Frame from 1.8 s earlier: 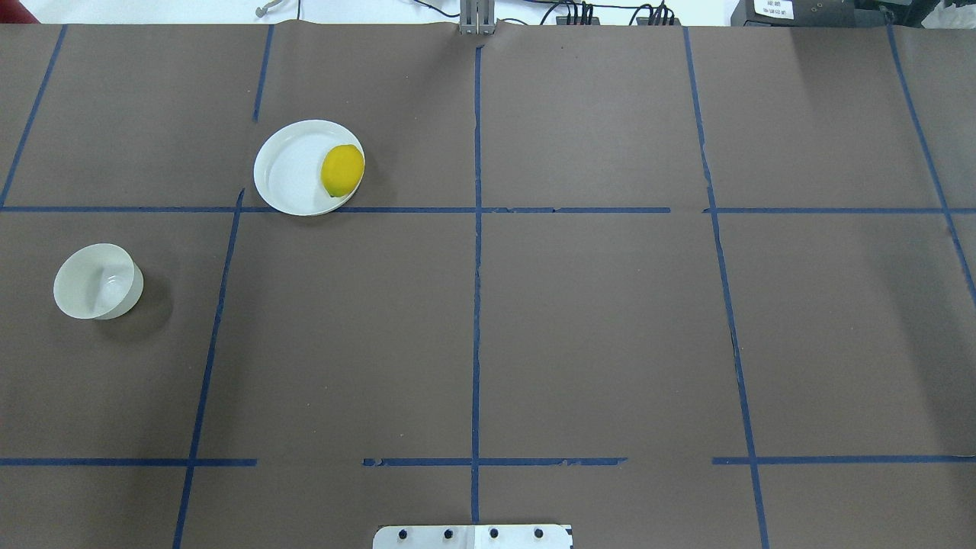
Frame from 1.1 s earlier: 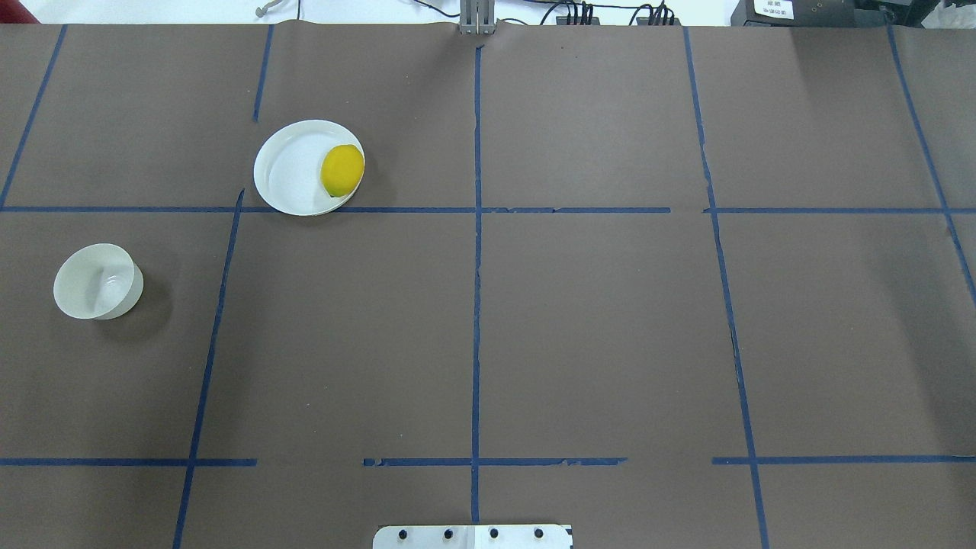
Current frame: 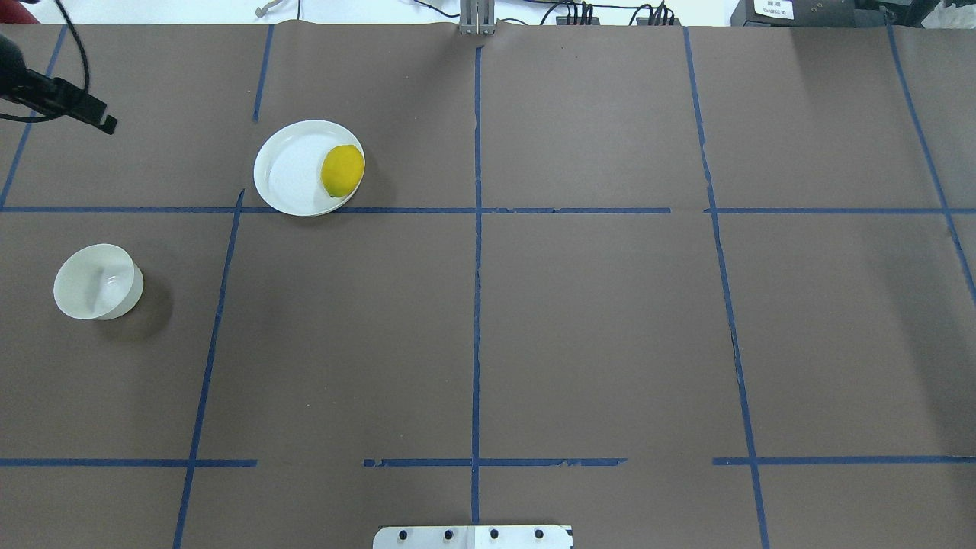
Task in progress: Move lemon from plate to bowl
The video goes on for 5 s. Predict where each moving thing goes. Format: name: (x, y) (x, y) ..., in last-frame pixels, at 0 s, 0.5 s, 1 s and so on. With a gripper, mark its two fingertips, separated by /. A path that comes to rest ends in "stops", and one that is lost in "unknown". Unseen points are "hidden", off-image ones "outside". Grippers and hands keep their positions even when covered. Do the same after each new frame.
yellow lemon: (343, 169) (343, 169) (343, 169) (343, 169) (343, 169) (340, 167) (292, 166) (214, 165) (135, 181) (58, 265) (77, 273)
robot's left gripper: (57, 111)/(111, 127) (215, 127)/(270, 135) (285, 142)/(339, 146) (310, 155)/(361, 158) (319, 173)/(368, 176) (328, 176)/(365, 179) (287, 146)/(327, 146) (182, 144)/(226, 139) (71, 219)/(118, 217) (44, 266)/(90, 262) (62, 284)/(107, 280)

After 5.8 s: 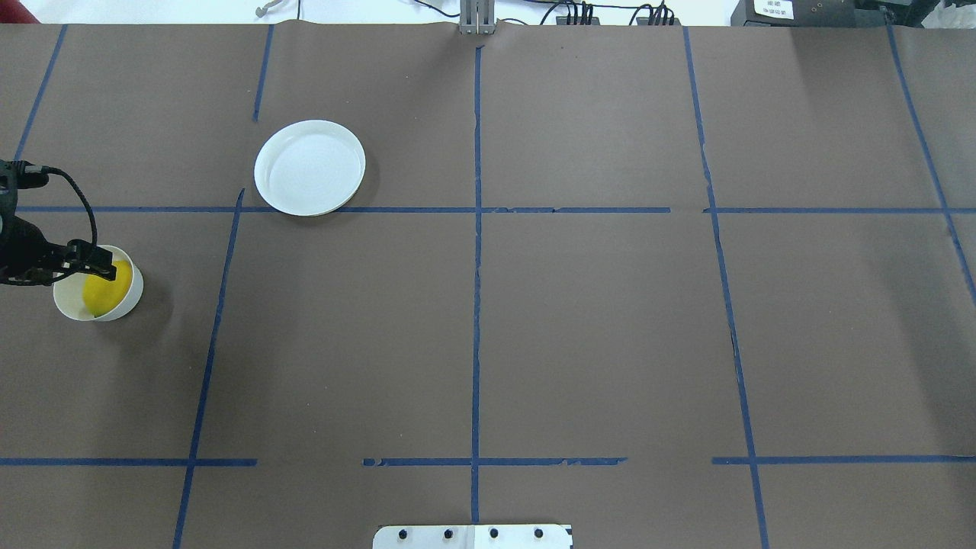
robot's left gripper: (54, 281)/(113, 277) outside/(14, 238) outside outside outside outside outside outside outside stops

